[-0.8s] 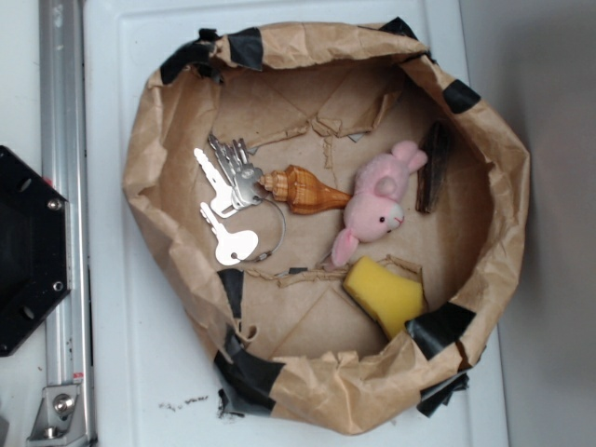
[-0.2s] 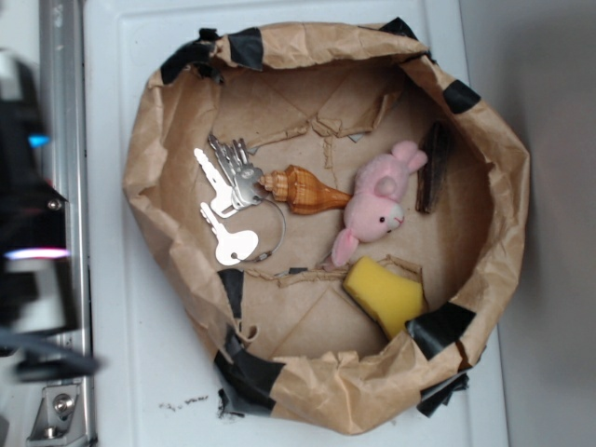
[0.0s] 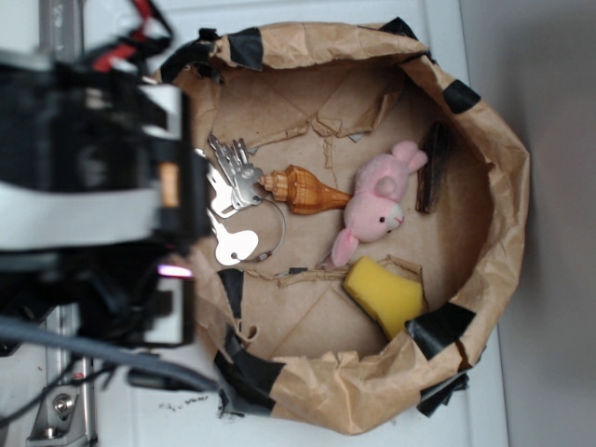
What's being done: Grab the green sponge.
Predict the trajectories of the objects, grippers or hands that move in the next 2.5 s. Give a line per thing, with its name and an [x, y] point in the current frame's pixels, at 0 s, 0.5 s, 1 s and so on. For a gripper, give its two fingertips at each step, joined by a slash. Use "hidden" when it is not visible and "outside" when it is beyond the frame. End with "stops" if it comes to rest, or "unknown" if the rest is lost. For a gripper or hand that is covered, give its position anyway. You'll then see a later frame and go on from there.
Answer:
yellow-green sponge: [385, 295] [385, 295] [386, 282] [389, 248] [393, 214] [396, 186]
pink plush bunny: [378, 199] hidden hidden hidden hidden [360, 203]
black robot gripper: [154, 126]/[154, 233] [301, 143]/[286, 243] [391, 154]/[367, 245] [395, 155]/[373, 233] [399, 156]/[379, 222] [402, 156]/[384, 212]

